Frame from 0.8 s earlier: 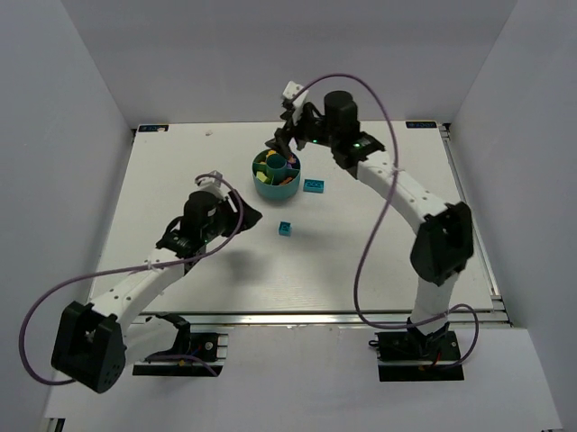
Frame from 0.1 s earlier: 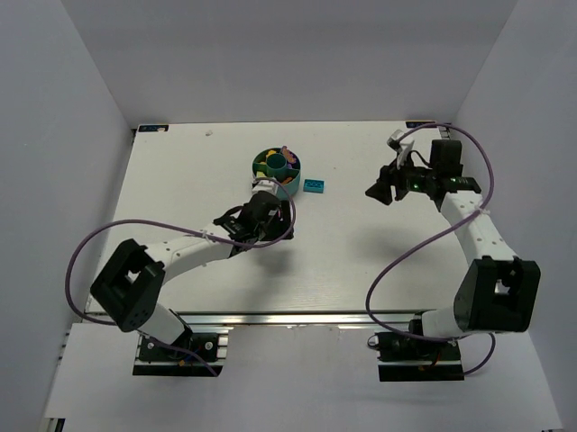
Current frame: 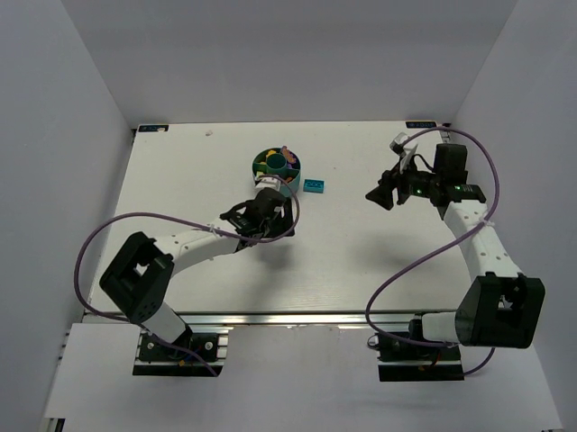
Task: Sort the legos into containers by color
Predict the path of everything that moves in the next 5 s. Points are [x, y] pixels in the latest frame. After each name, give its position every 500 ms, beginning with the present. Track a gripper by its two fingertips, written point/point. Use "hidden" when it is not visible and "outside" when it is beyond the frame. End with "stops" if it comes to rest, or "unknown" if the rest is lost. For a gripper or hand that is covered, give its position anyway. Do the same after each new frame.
long teal lego brick: [314, 185] [314, 185] [314, 185] [314, 185] [314, 185] [314, 185] [314, 185] [314, 185] [314, 185] [322, 192] [322, 209]
robot's left gripper: [268, 226]/[291, 226] [275, 222]/[295, 223] [280, 227]/[288, 228] [280, 174]/[291, 173] [269, 147]/[279, 146] [267, 160]/[284, 159] [262, 151]/[283, 148] [227, 200]/[249, 191] [222, 223]/[243, 211] [238, 212]/[256, 200] [276, 213]/[289, 203]
robot's right gripper: [366, 195]/[378, 182] [373, 198]/[386, 187] [375, 197]/[388, 187] [382, 194]/[383, 193] [380, 197]/[381, 196] [377, 199]/[381, 196] [345, 207]/[352, 184] [325, 189]/[328, 166] [314, 198]/[315, 179] [320, 193]/[320, 185] [325, 213]/[326, 203]

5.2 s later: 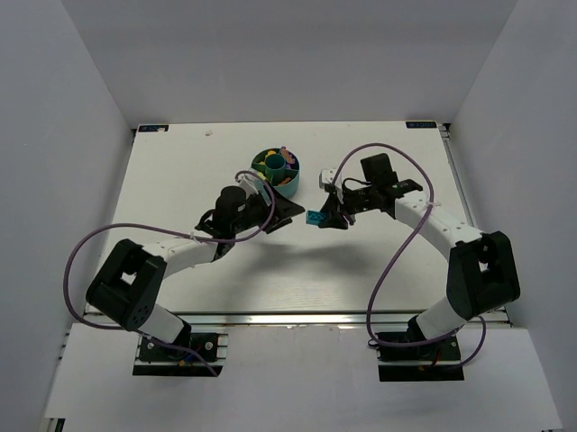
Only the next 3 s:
long teal lego brick: [316, 219] [311, 216] [299, 185] [279, 152] [273, 162] [277, 165] [277, 165]
robot's left gripper: [292, 218]/[303, 209] [306, 217]/[310, 213] [301, 189]/[307, 186] [267, 150]/[275, 149] [263, 157]/[271, 156] [255, 158]/[282, 155] [237, 168]/[264, 162]
robot's right gripper: [318, 224]/[318, 214] [308, 223]/[309, 213] [311, 219]/[315, 192] [331, 205]/[331, 205] [337, 203]/[337, 203] [334, 217]/[344, 192] [350, 200]/[369, 181]

